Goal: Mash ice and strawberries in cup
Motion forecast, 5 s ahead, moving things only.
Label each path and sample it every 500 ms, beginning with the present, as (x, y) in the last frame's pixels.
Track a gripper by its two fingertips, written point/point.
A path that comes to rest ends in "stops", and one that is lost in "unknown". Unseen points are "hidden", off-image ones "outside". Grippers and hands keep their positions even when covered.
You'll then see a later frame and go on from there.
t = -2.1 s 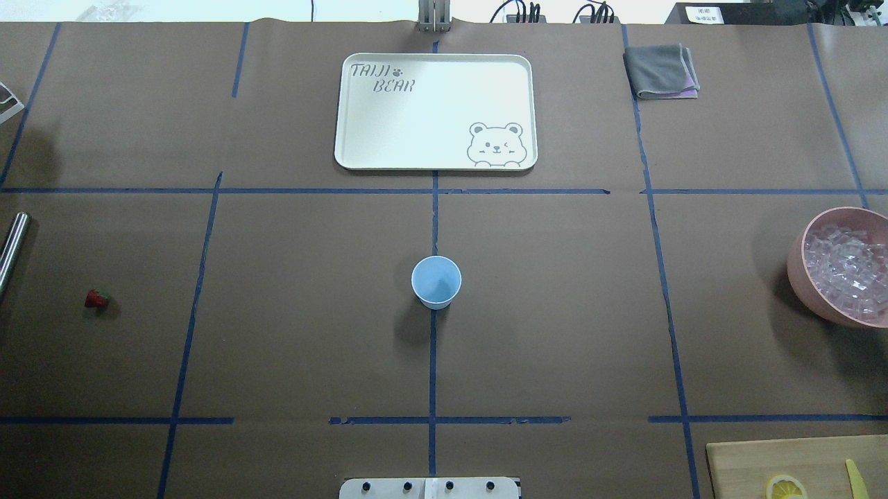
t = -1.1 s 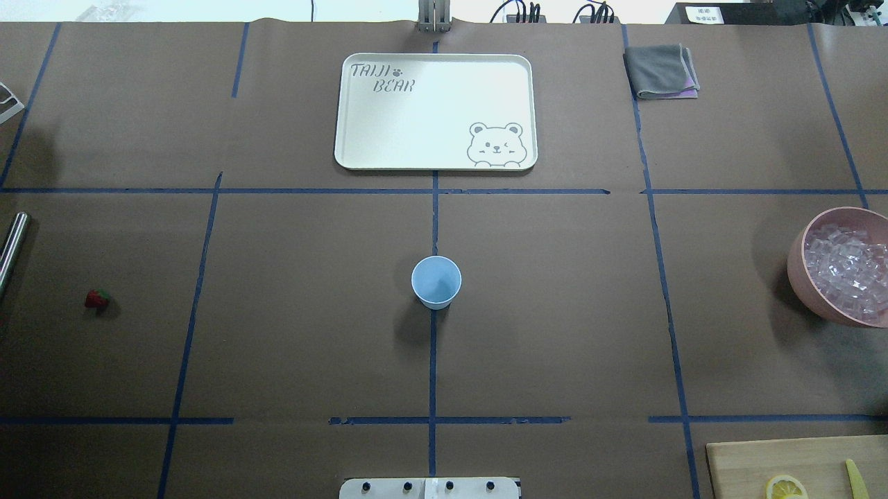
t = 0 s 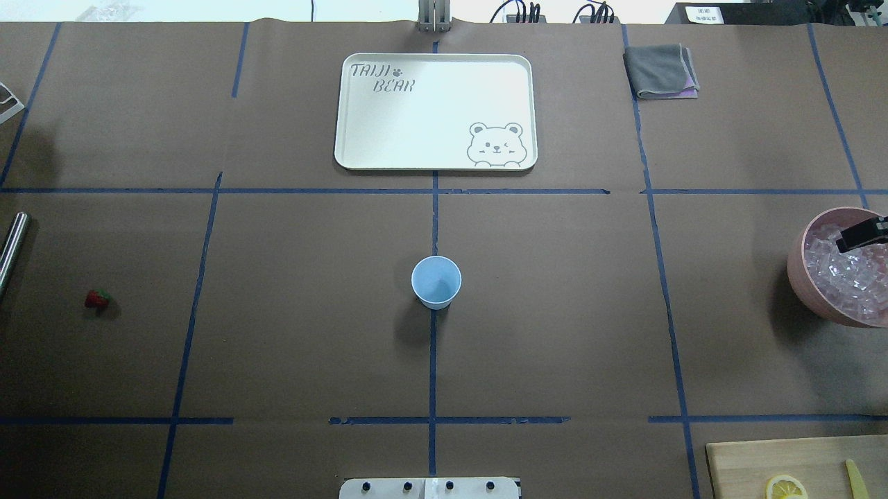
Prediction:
clear ice cube: (842, 256) (842, 256) (842, 256) (847, 250) (819, 191) (764, 150) (646, 166) (523, 207) (458, 232) hidden hidden
robot's right gripper: (853, 248)/outside (846, 254)/outside (849, 256)/(880, 251) (857, 245)/(875, 242) (848, 184)/(866, 181) (763, 140)/(781, 136) (635, 168)/(653, 165) (512, 205)/(531, 203) (438, 244)/(457, 243) (430, 272)/(448, 269) (417, 272)/(453, 270)

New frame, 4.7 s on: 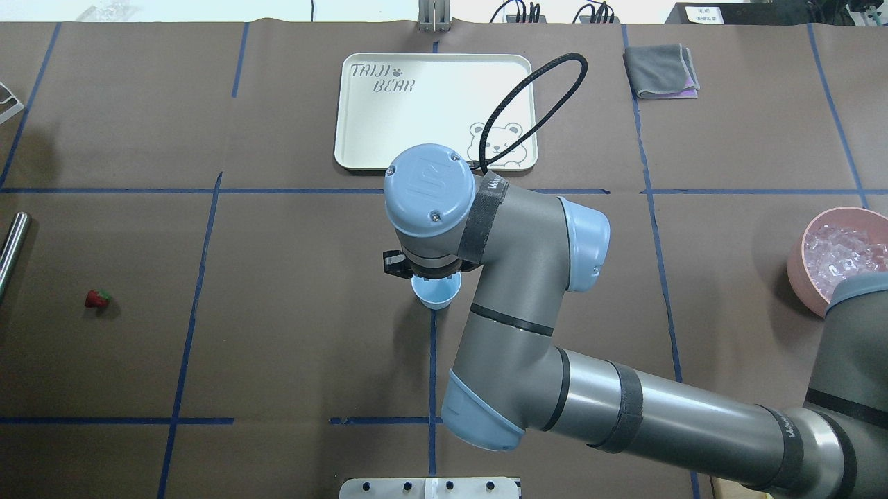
clear ice cube: (832, 277) (832, 277) (832, 277) hidden (832, 277) (832, 277) (832, 277) (832, 277) (832, 277) (806, 267) (738, 242)
robot's right gripper: (428, 273)/(448, 271) (407, 271)/(458, 269) (434, 231)/(494, 230) (602, 203)/(660, 191) (795, 210)/(843, 185) (833, 227)/(875, 200) (833, 247)/(871, 222) (839, 270)/(869, 251) (838, 278)/(860, 263) (844, 272)/(855, 264) (831, 213)/(845, 207)

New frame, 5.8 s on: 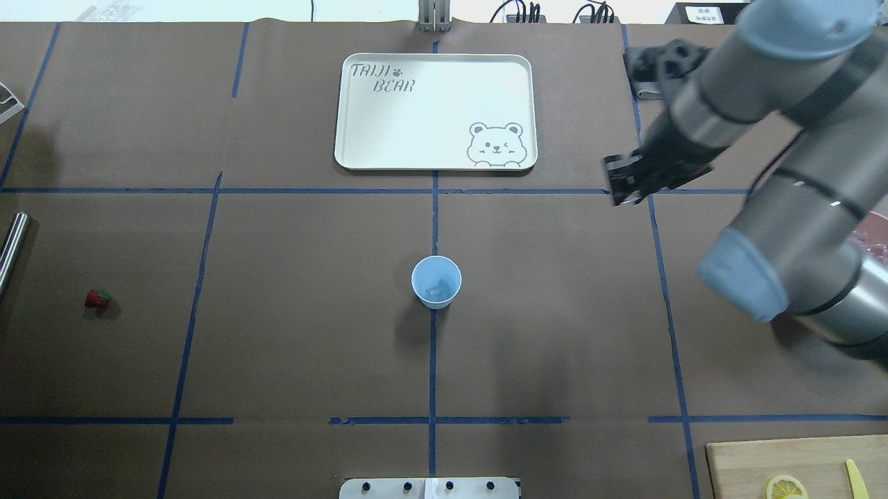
clear ice cube: (626, 201) (500, 248) (437, 286) hidden hidden (429, 287) stops
robot's right gripper: (587, 210)/(604, 209) (459, 257)/(475, 257) (435, 287)/(451, 287) (427, 289)/(458, 289) (416, 281)/(474, 281) (488, 242)/(546, 238) (659, 228)/(716, 212) (809, 247)/(859, 226) (839, 268)/(882, 244) (860, 286)/outside (866, 293)/outside

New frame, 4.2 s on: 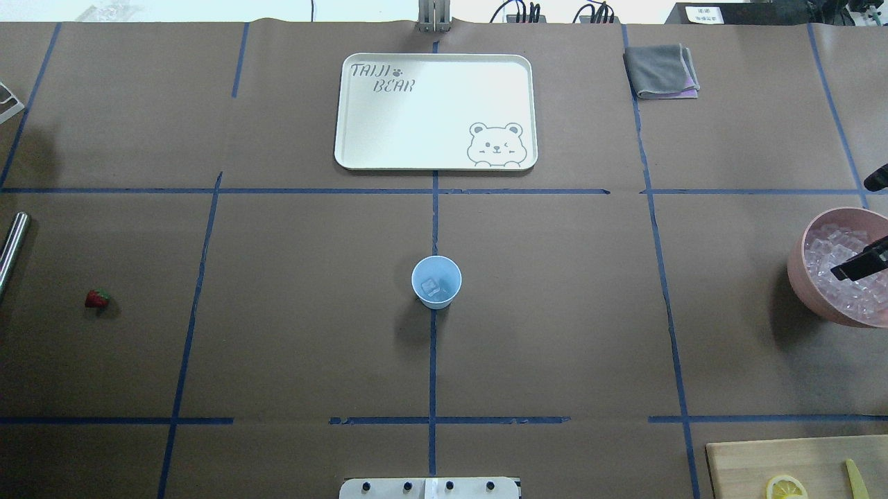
clear ice cube: (857, 292) (857, 292) (857, 292) (858, 289) (859, 283) (850, 251) (800, 212) (640, 200) hidden hidden hidden
robot's right gripper: (847, 276)/outside (863, 290)/outside (867, 293)/outside (867, 292)/outside (868, 285)/(878, 278) (854, 245)/(867, 241) (774, 200)/(787, 199) (618, 194)/(632, 195) (481, 211)/(496, 214) (418, 260)/(433, 263) (420, 276)/(436, 278)

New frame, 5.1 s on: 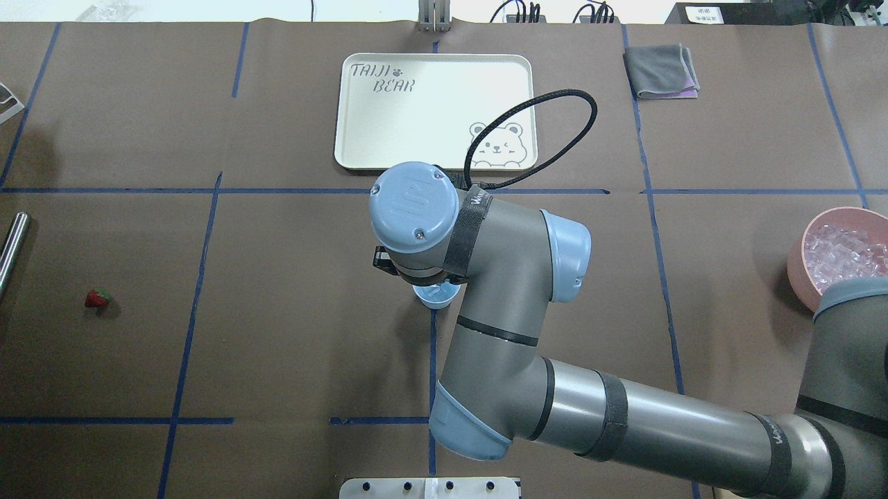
robot's left gripper: outside outside outside outside outside outside outside/(35, 207) (46, 244)/(98, 250) (59, 266)/(109, 271) (69, 282)/(118, 287) (73, 290)/(122, 296)
robot's right gripper: (419, 275)/(438, 278) (402, 265)/(459, 274) (473, 188)/(532, 192) (646, 140)/(703, 130) (858, 157)/outside outside outside stops

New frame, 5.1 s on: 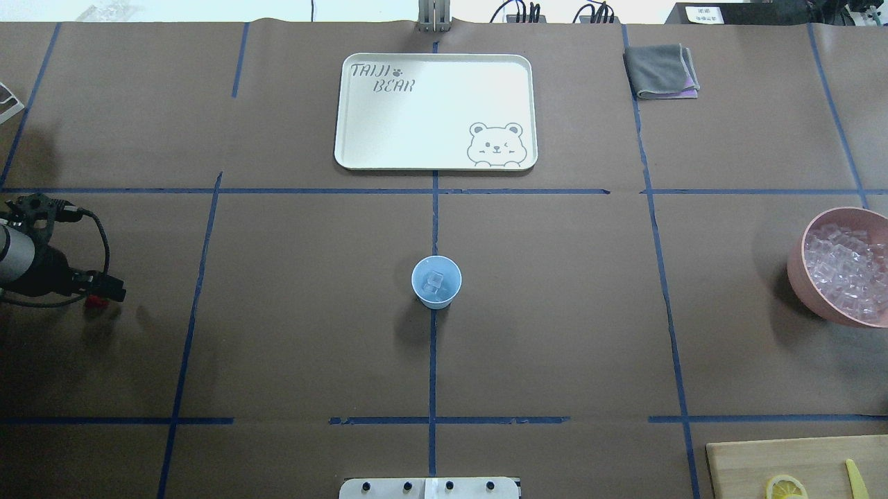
red strawberry: (97, 299) hidden hidden hidden hidden (299, 255) (409, 264) (431, 270) (440, 289) stops
robot's left gripper: (73, 293)/(121, 298) (73, 300)/(115, 304) (93, 300)/(110, 301) (115, 280)/(133, 281) (178, 245)/(198, 245) (307, 262)/(329, 258) (407, 269)/(427, 264) (427, 276)/(448, 270) (417, 277)/(462, 266) (362, 269)/(422, 263) (201, 218)/(262, 226)

